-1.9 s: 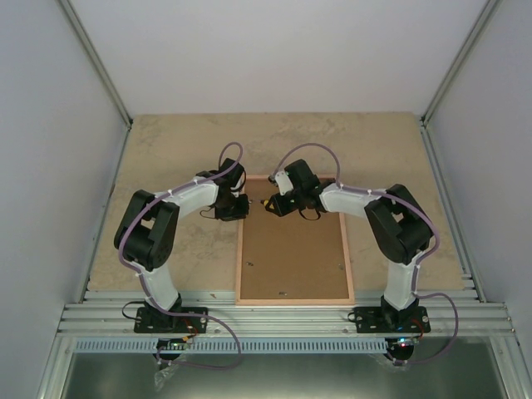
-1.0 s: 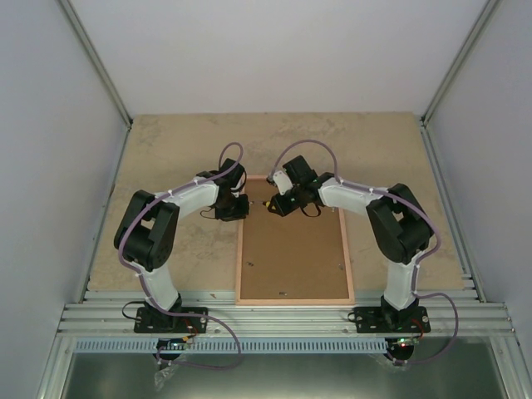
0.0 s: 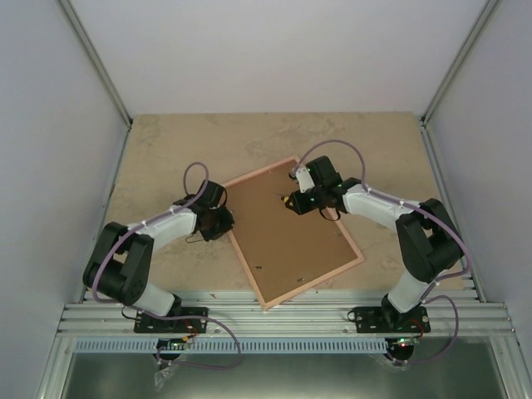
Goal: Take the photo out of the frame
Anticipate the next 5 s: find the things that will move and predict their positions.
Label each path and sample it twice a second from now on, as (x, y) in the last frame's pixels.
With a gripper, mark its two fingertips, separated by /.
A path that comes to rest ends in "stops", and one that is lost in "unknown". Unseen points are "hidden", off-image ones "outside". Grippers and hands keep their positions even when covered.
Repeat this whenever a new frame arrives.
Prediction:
pink picture frame: (283, 228) (284, 222) (284, 219) (284, 219) (284, 219) (292, 209) (299, 202) (301, 210) (303, 216) stops
brown backing board: (283, 228) (284, 222) (284, 219) (284, 219) (284, 219) (292, 209) (299, 202) (301, 210) (303, 216) stops
yellow screwdriver: (288, 199) (291, 198) (295, 196) (298, 195) (298, 195) (298, 195) (296, 195) (286, 197) (273, 203) (263, 206) (262, 206)
robot's left gripper: (227, 229)/(230, 227) (226, 224)/(235, 215) (218, 171)/(238, 167) (232, 167)/(251, 171) (240, 169)/(251, 172) (240, 172)/(246, 173) (235, 188)/(238, 188) (236, 203)/(240, 203) (236, 213)/(239, 213) stops
robot's right gripper: (287, 204)/(290, 203) (290, 204)/(293, 202) (295, 200)/(298, 199) (297, 199)/(301, 198) (298, 200)/(301, 198) (297, 201)/(301, 199) (295, 199)/(298, 197) (284, 201)/(287, 199) (271, 208)/(274, 206) (262, 210)/(264, 209) (260, 211)/(263, 209)

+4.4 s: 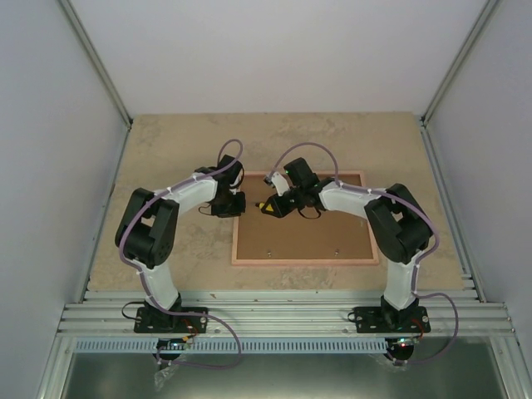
yellow screwdriver: (263, 206) (262, 206) (261, 204) (262, 201) (266, 203) (268, 195) (258, 186) (248, 184) (238, 184) (229, 183) (199, 190)
robot's left gripper: (236, 214)/(239, 214) (236, 215)/(239, 214) (236, 215)/(239, 215) (237, 217)/(240, 217) (238, 218)/(243, 217) (233, 203)/(246, 199) (240, 179)/(254, 166) (251, 185)/(256, 176) (253, 180)/(255, 177) (228, 178)/(231, 175) (175, 193)/(177, 190)
robot's right gripper: (263, 210)/(265, 209) (260, 211)/(263, 209) (259, 209)/(262, 207) (260, 204)/(263, 203) (264, 207)/(267, 206) (269, 202)/(272, 201) (257, 190)/(260, 188) (251, 187)/(254, 185) (250, 187)/(254, 185) (256, 191)/(271, 182) (272, 201)/(294, 189)

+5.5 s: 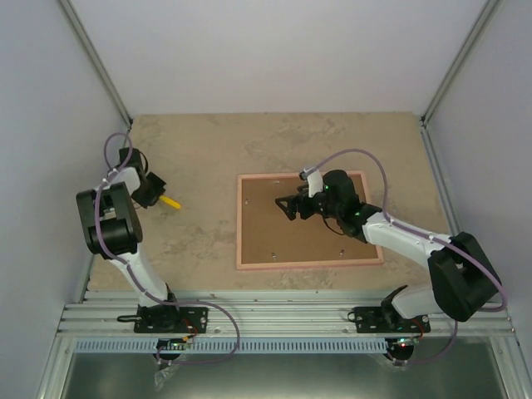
pink picture frame: (308, 219) (308, 219) (308, 219) (308, 219) (308, 219) (308, 219) (306, 215) (286, 188) (282, 182) stops
brown backing board: (308, 219) (308, 219) (308, 219) (308, 219) (308, 219) (308, 219) (306, 215) (286, 187) (282, 182) stops
robot's left gripper: (158, 198)/(160, 195) (152, 199)/(159, 191) (157, 200)/(170, 188) (200, 211)/(220, 203) (232, 231)/(252, 227) (237, 233)/(249, 231) (238, 225)/(242, 225) (220, 196)/(224, 196) (216, 189)/(219, 189) stops
robot's right gripper: (277, 201)/(298, 189) (279, 198)/(301, 187) (284, 197)/(307, 186) (291, 198)/(314, 188) (298, 211)/(322, 201) (301, 217)/(325, 207) (301, 218)/(325, 207) (283, 221)/(305, 203) (272, 239)/(288, 213) (274, 229)/(283, 206) (275, 217)/(279, 204)

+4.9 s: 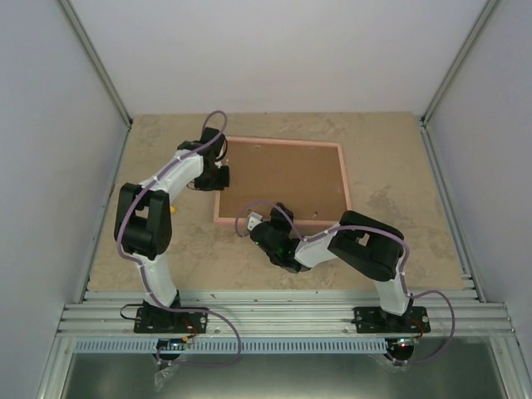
pink picture frame: (282, 180) (288, 182) (288, 176) (268, 150) (254, 147) (245, 169) (241, 192) (238, 212) stops
brown backing board: (282, 180) (288, 181) (288, 175) (268, 149) hidden hidden hidden hidden hidden hidden hidden
sunset photo with white mat: hidden hidden hidden hidden (253, 145) (244, 171) (240, 193) (237, 213) stops
robot's left gripper: (217, 187)/(221, 187) (218, 186)/(225, 185) (192, 160)/(209, 151) (164, 157)/(187, 141) (159, 155)/(183, 138) (162, 159)/(187, 143) (168, 176)/(192, 162) (171, 195)/(196, 181) (172, 201)/(196, 188) (170, 202)/(196, 189) (167, 209)/(193, 195)
robot's right gripper: (275, 219)/(280, 203) (281, 212)/(282, 206) (280, 200)/(282, 193) (275, 167)/(280, 160) (270, 147)/(276, 143) (272, 161)/(276, 161) (275, 187)/(278, 189) (273, 201)/(275, 204) (269, 201)/(273, 205) (274, 193)/(287, 200) (286, 199)/(305, 200)

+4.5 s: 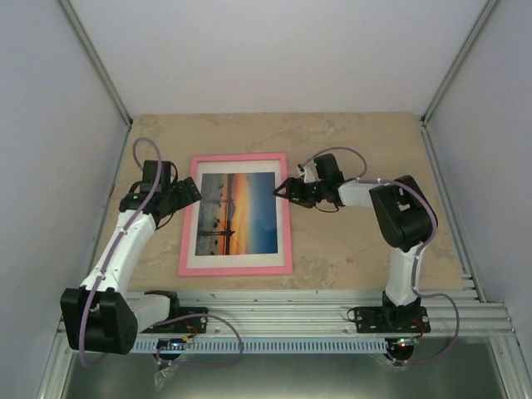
pink picture frame: (237, 213) (237, 213) (237, 213) (237, 213) (236, 213) (235, 214) (234, 212) (235, 206) (270, 195) (320, 190) (343, 191)
robot's left gripper: (170, 202)/(196, 189) (166, 210)/(193, 196) (166, 220)/(192, 207) (171, 221)/(192, 212) (175, 220)/(192, 213) (182, 218)/(189, 216) (180, 218)/(186, 216) (178, 213)/(185, 211) (211, 204)/(217, 202) (270, 194)/(275, 193) (302, 195)/(307, 193)
robot's right gripper: (275, 193)/(289, 199) (285, 200)/(304, 200) (276, 216)/(296, 211) (280, 219)/(292, 217) (282, 219)/(290, 217) (280, 216)/(287, 215) (279, 212)/(286, 211) (280, 207)/(286, 207) (313, 196)/(320, 195) (369, 191)/(376, 190) (398, 200)/(405, 200)

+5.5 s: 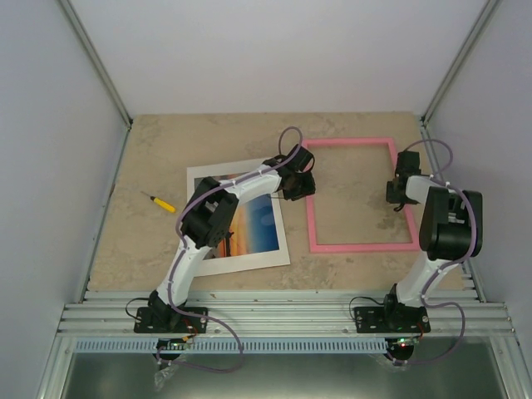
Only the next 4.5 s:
robot's left gripper: (305, 195)/(313, 192) (280, 183)/(301, 176) (199, 208)/(225, 194) (174, 231)/(196, 211) (181, 234)/(201, 217) (188, 231)/(203, 217) (184, 227)/(201, 212) (179, 228)/(198, 213) stops
robot's right gripper: (397, 196)/(409, 197) (375, 177)/(401, 181) (303, 199)/(325, 197) (278, 214)/(298, 214) (269, 218)/(289, 219) (264, 216)/(283, 217) (261, 214)/(280, 215) (264, 217)/(286, 216) (259, 221)/(281, 220) (262, 221)/(285, 220)

